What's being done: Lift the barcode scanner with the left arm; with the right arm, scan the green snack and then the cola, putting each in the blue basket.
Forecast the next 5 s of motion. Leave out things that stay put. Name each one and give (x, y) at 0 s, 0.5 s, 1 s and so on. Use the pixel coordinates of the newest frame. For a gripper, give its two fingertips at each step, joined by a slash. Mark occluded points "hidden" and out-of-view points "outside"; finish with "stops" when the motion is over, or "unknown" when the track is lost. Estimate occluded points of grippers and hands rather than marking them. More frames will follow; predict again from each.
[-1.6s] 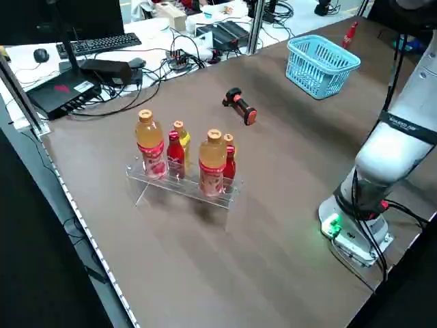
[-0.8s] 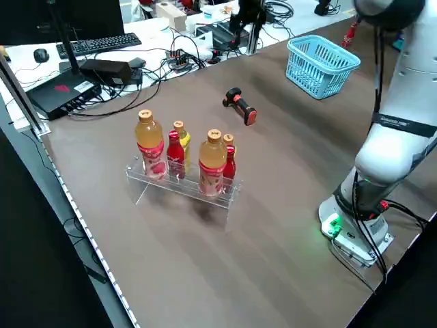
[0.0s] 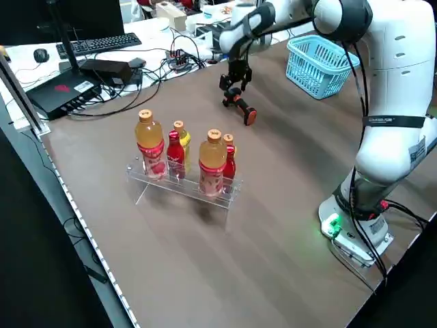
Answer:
black and orange barcode scanner: (240, 106) (240, 106) (240, 106) (240, 103) (243, 87) (246, 70) (260, 49) (296, 29) (320, 16) (328, 11) (331, 8)
left gripper: (225, 94)/(243, 90) (228, 98)/(243, 94) (231, 103)/(243, 98) (233, 103)/(243, 99) (236, 87)/(246, 83) (240, 71)/(249, 66) (253, 51)/(262, 46) (288, 30)/(297, 25) (310, 17)/(319, 13) (319, 12)/(328, 7) (323, 9)/(332, 5)
right gripper: outside outside outside outside outside (336, 49)/(347, 52) (334, 44)/(341, 47) (341, 24)/(348, 27) (344, 14)/(351, 17) stops

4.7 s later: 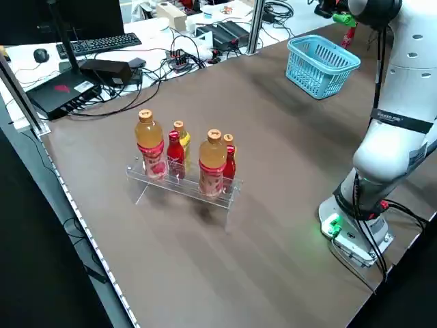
black and orange barcode scanner: (333, 8) (330, 8) (328, 8) (325, 9) (304, 21) (284, 32) (285, 34) (285, 36) (285, 38) stops
green snack packet: (344, 19) (343, 17) (341, 14) (339, 14) (325, 42) (311, 69) stops
left gripper: (324, 9)/(333, 5) (322, 9)/(331, 5) (320, 9)/(329, 5) (317, 10)/(326, 6) (296, 22)/(305, 17) (277, 33)/(286, 28) (278, 35)/(287, 30) (278, 37)/(287, 32) (279, 39)/(287, 33) stops
right gripper: (343, 16)/(350, 18) (342, 13)/(349, 16) (341, 11)/(347, 14) (339, 9)/(346, 12) (337, 15)/(348, 18) (335, 20)/(350, 23) (341, 20)/(356, 23) (347, 19)/(362, 23) (348, 23)/(362, 27) (347, 26)/(359, 30) (348, 27)/(357, 30)

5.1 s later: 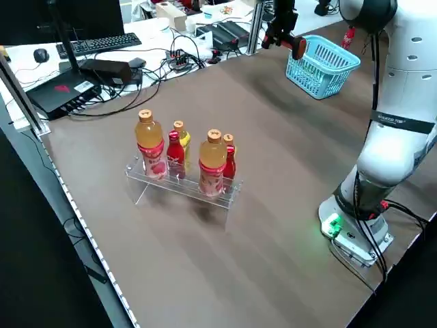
black and orange barcode scanner: (284, 40) (293, 35) (302, 29) (315, 23) (328, 17) (333, 15) (335, 13) (335, 12) (335, 13) (328, 15) (319, 19)
red cola bottle: (348, 38) (348, 30) (348, 22) hidden hidden hidden hidden hidden hidden hidden hidden
left gripper: (277, 42)/(286, 37) (285, 37)/(293, 31) (292, 32)/(300, 26) (305, 25)/(313, 20) (318, 20)/(326, 15) (324, 17)/(331, 12) (326, 15)/(333, 11) (326, 14)/(334, 9) (326, 15)/(334, 10) (319, 17)/(327, 13) (310, 21)/(318, 16)
right gripper: (349, 27)/(356, 29) (349, 19)/(356, 22) (349, 12)/(356, 15) (349, 7)/(356, 10) (348, 5)/(356, 8) (347, 6)/(355, 9) (346, 8)/(353, 10) (344, 9)/(352, 11) (343, 10)/(350, 13) (341, 17)/(348, 20) (339, 27)/(346, 30)

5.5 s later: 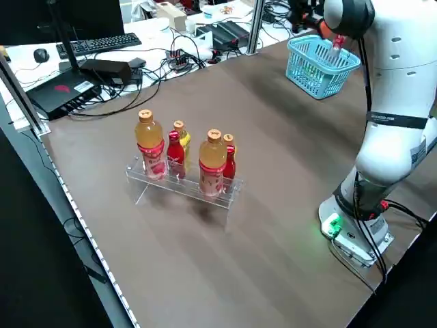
black and orange barcode scanner: (311, 22) (278, 51) (249, 79) (247, 93) (244, 107) stops
red cola bottle: (336, 49) (332, 57) (328, 65) stops
left gripper: (301, 24)/(309, 18) (270, 53)/(279, 48) (242, 80)/(252, 75) (240, 94)/(250, 89) (238, 108)/(248, 102) (230, 90)/(245, 85) (230, 67)/(248, 62) (235, 42)/(253, 36) outside outside outside
right gripper: (337, 36)/(344, 39) (333, 45)/(340, 47) (329, 51)/(337, 54) (327, 48)/(339, 52) (324, 45)/(340, 50) (328, 31)/(344, 36) outside outside outside outside outside

